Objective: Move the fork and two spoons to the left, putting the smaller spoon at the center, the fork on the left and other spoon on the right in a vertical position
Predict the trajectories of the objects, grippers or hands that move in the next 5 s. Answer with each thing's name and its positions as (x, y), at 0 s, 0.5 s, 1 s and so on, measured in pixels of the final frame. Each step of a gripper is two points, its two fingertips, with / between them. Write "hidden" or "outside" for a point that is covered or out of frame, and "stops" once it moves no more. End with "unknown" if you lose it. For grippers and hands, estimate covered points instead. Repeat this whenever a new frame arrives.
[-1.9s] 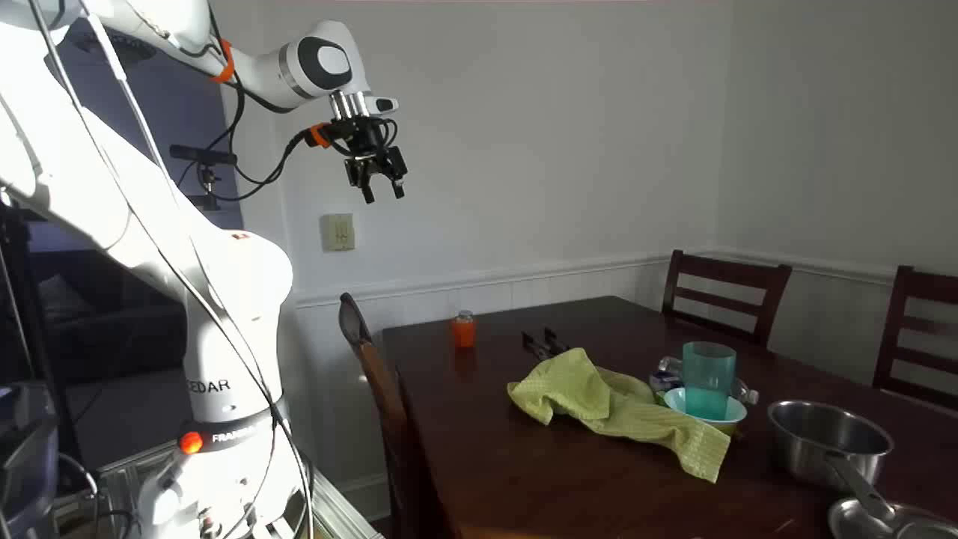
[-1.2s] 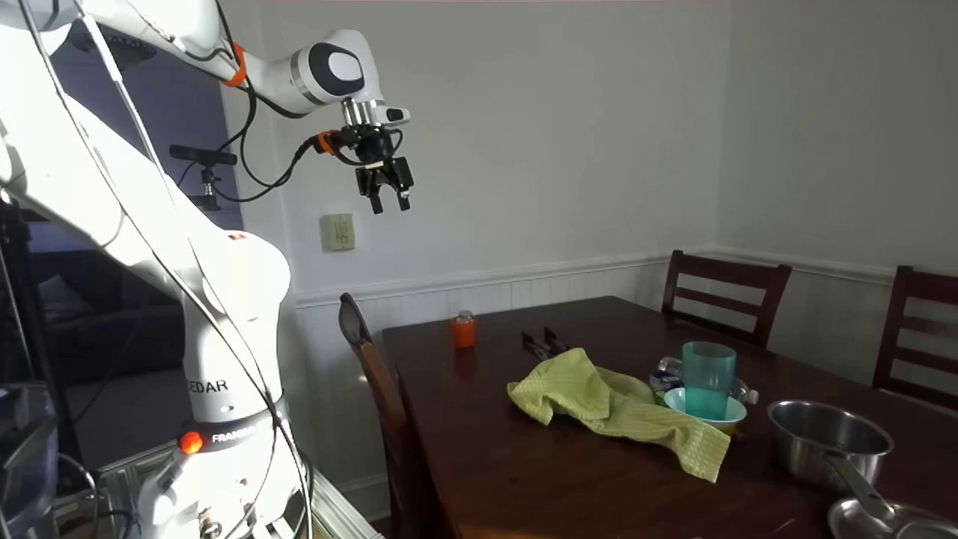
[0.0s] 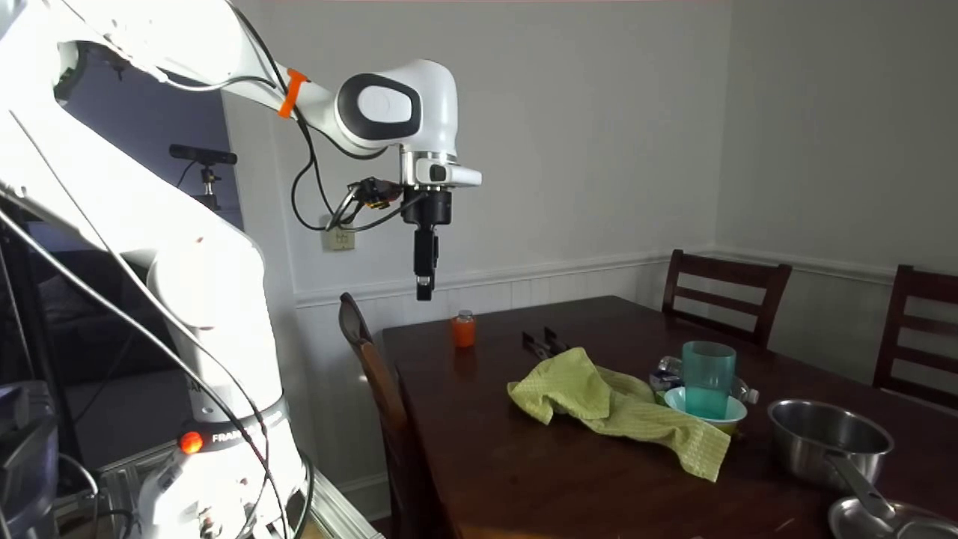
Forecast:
gripper: (426, 300)/(430, 291) (429, 309)/(438, 300) (466, 387)/(490, 368) (499, 456)/(530, 426) (502, 473)/(537, 442) (538, 529)/(582, 487) outside/(609, 537) outside outside outside outside

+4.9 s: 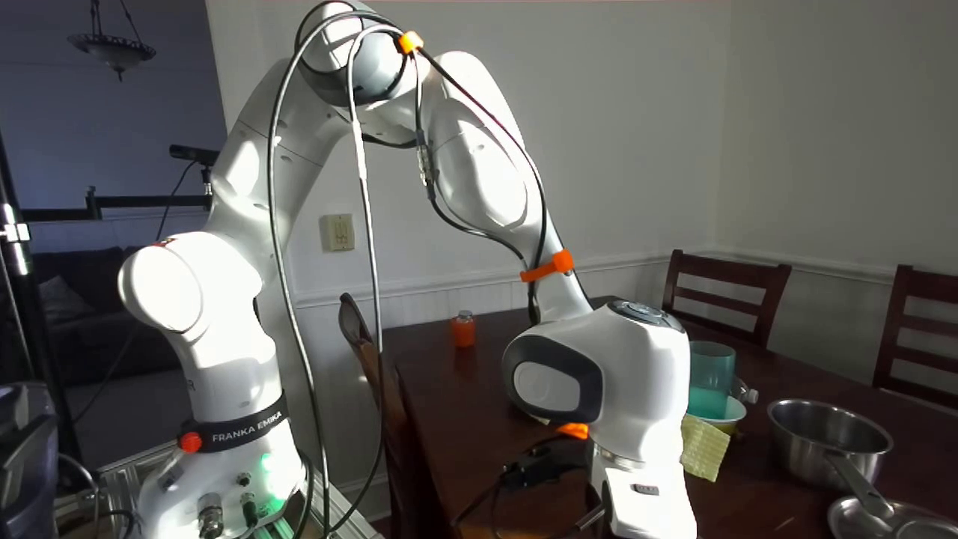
gripper: outside outside outside (579, 534)/(579, 530) (550, 508)/(549, 504) (542, 505)/(541, 501) (543, 516)/(538, 499) (572, 519)/(567, 478) outside/(629, 499) outside/(629, 501) outside

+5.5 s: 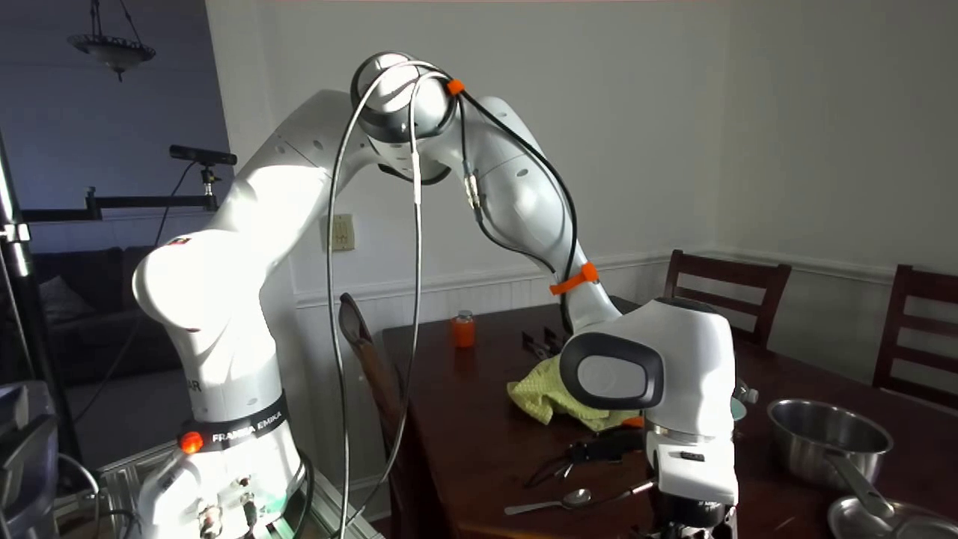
large silver spoon: hidden hidden hidden hidden hidden (622, 533) (605, 532) (587, 530) stops
gripper: outside outside outside outside outside (605, 531)/(605, 526) (589, 531)/(586, 525) (575, 538)/(571, 532) outside/(561, 532) outside/(576, 502) (649, 530)/(644, 480)

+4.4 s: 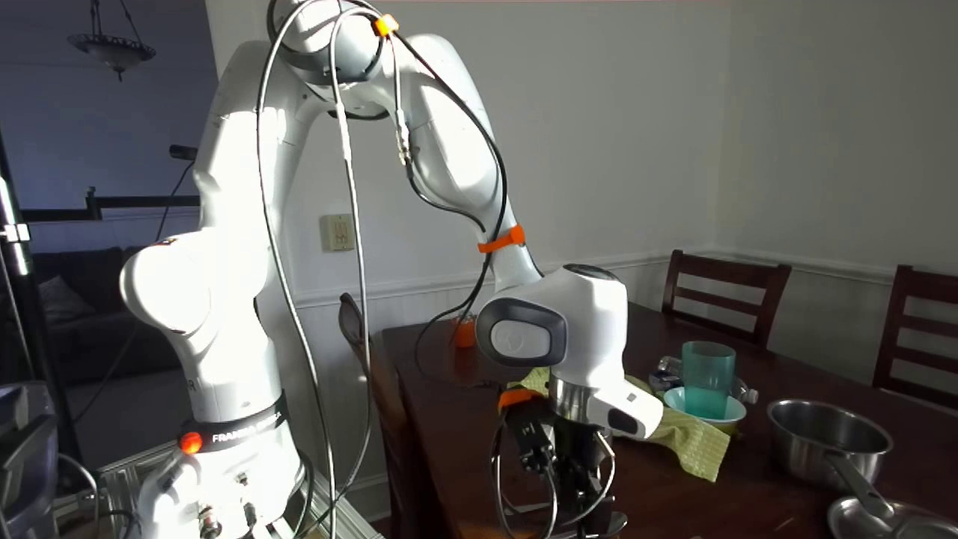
silver fork: hidden hidden hidden hidden hidden hidden hidden (705, 534) (698, 520) (693, 515) (653, 485)
gripper: outside/(568, 511) (641, 529)/(632, 479) outside/(684, 503) outside outside outside outside outside (662, 514)/(665, 507) (657, 510)/(659, 504) (633, 481)/(633, 475)

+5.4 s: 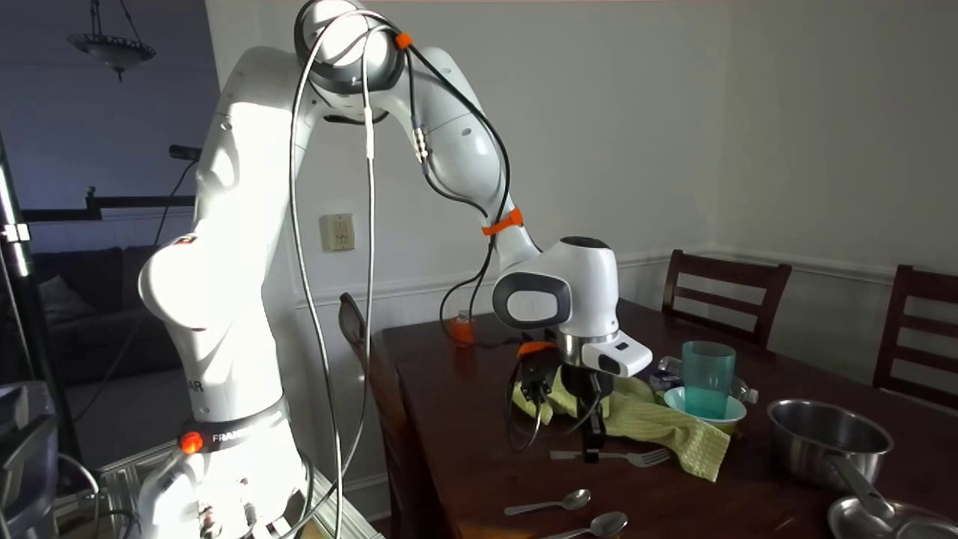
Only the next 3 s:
silver fork: (614, 457) (576, 457) (552, 460) (548, 471) stops
gripper: (592, 461)/(590, 456) (557, 462)/(555, 457) (533, 466)/(531, 460) (531, 478)/(528, 472) (529, 489)/(526, 482) (548, 482)/(533, 458) (573, 457)/(543, 425)

